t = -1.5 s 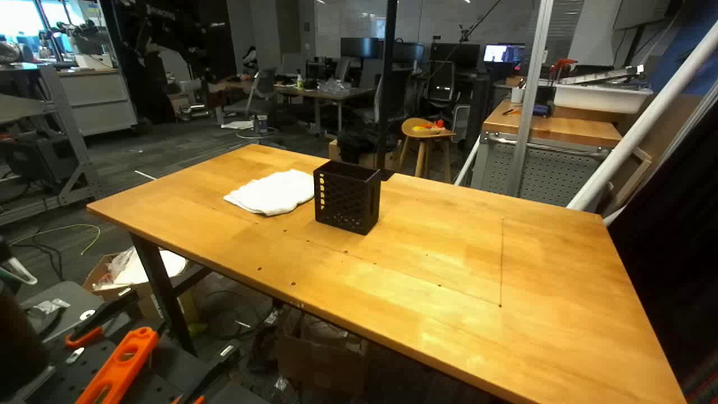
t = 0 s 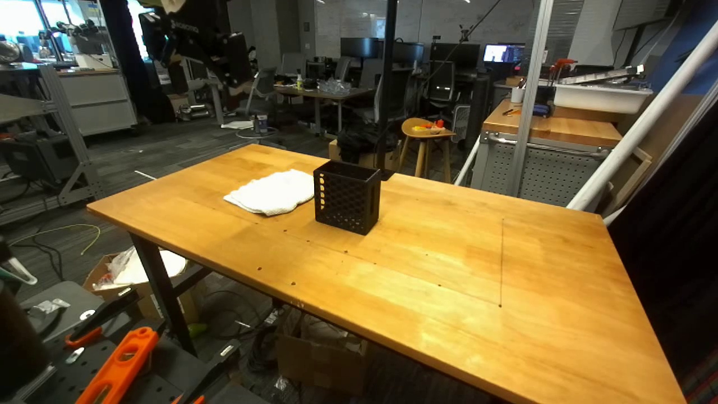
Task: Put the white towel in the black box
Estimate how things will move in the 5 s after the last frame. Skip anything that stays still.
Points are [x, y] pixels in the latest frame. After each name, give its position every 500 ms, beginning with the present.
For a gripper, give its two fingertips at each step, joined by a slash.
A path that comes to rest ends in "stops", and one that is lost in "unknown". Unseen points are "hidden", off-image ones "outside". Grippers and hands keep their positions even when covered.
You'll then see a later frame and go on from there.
gripper: [234, 108]/[186, 94] [252, 106]/[209, 97] [255, 101]/[218, 95] [266, 98]/[232, 92] [278, 107]/[246, 102] [275, 133]/[245, 127] [278, 153]/[249, 147] [288, 173]/[259, 168] [292, 193]/[262, 188] [288, 193]/[258, 189] [281, 194]/[264, 192]

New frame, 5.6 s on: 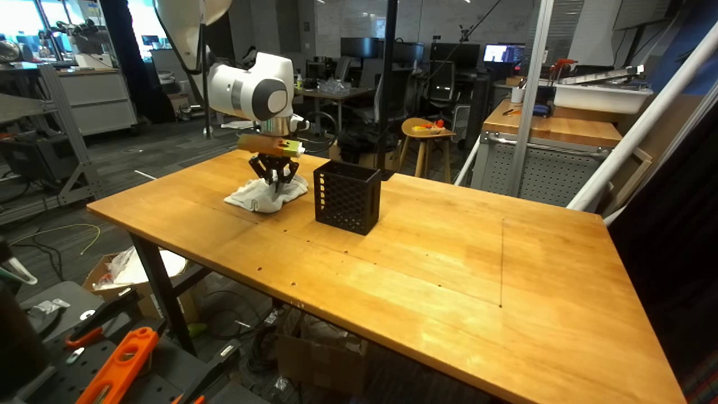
white towel: [267, 192] [292, 174] [317, 156] [338, 143] [346, 149] [342, 156] [337, 163] [333, 169] stops
gripper: [277, 192]/[272, 192] [285, 176]/[280, 176] [309, 146]/[305, 146] [346, 129]/[341, 129] [354, 138]/[348, 138] [350, 160]/[345, 159] [344, 173]/[339, 172] [338, 172]/[333, 172] [336, 182]/[332, 181] [336, 189]/[331, 188] [341, 189]/[328, 186]

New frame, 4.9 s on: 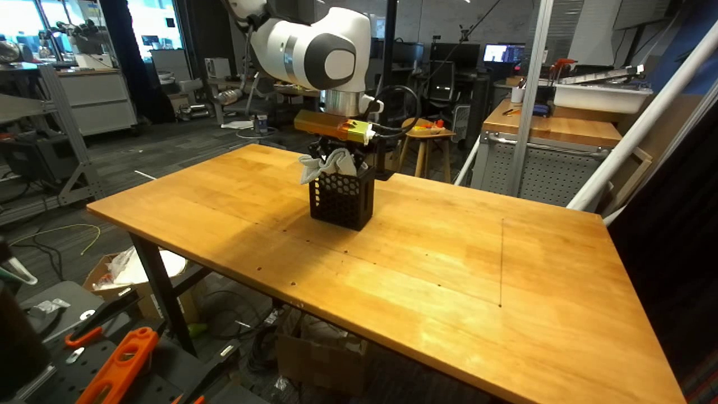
white towel: [335, 174] [331, 174] [326, 173] [324, 172] stops
gripper: [339, 189]/[330, 187] [335, 186]/[330, 185] [331, 178]/[325, 177] [328, 171]/[319, 169] [328, 168]/[318, 166] [327, 162]/[320, 161] [332, 154]/[321, 153] [336, 148]/[315, 147] [320, 150]/[319, 150] [320, 155]/[318, 155] [321, 169]/[319, 169]

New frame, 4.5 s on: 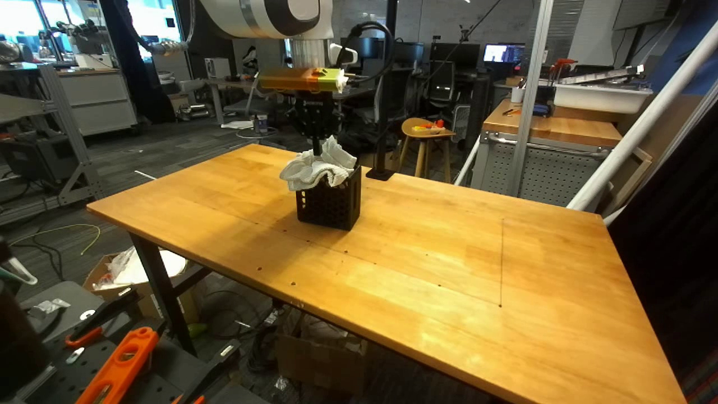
gripper: [320, 155]/[318, 155] [321, 170]/[320, 170] [327, 170]/[326, 169] [324, 189]/[323, 189] [320, 201]/[319, 201] [325, 200]/[324, 200] [331, 181]/[330, 181] [329, 154]/[328, 154] [334, 141]/[332, 141] [346, 145]/[332, 144] [353, 145]/[320, 143]

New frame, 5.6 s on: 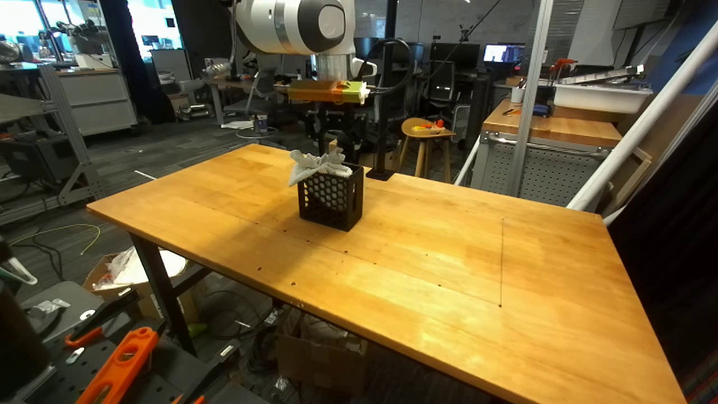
white towel: [323, 180] [322, 183] [320, 186] [318, 189] [310, 196] [302, 200] stops
black perforated box: [331, 194] [328, 195] [326, 196] [323, 197] [315, 201] [306, 203] stops
gripper: [354, 159]/[324, 157] [343, 160]/[333, 159] [335, 161]/[332, 160] [323, 176]/[320, 175] [313, 191]/[311, 191] [302, 203]/[300, 203] [305, 195]/[303, 195] [323, 163]/[309, 162] [329, 141]/[294, 139] [310, 141]/[284, 138] [295, 153]/[267, 149]

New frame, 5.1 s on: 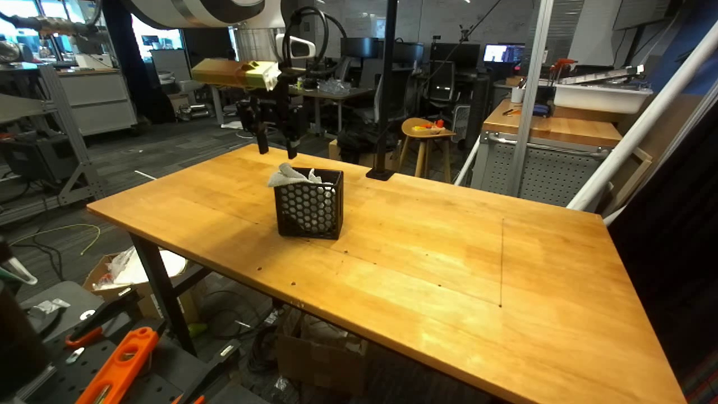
white towel: [304, 198] [304, 198] [304, 198] [304, 198] [304, 198] [305, 198] [306, 195] [306, 195] [306, 198] [310, 204] [315, 211]
gripper: [293, 157]/[266, 153] [288, 169]/[269, 166] [295, 170]/[263, 164] [295, 172]/[265, 166] [297, 178]/[268, 172] [288, 182]/[279, 180] [291, 170]/[288, 169] [292, 169]/[289, 169] [295, 180]/[291, 179] [301, 186]/[298, 186] [310, 205]/[307, 204]

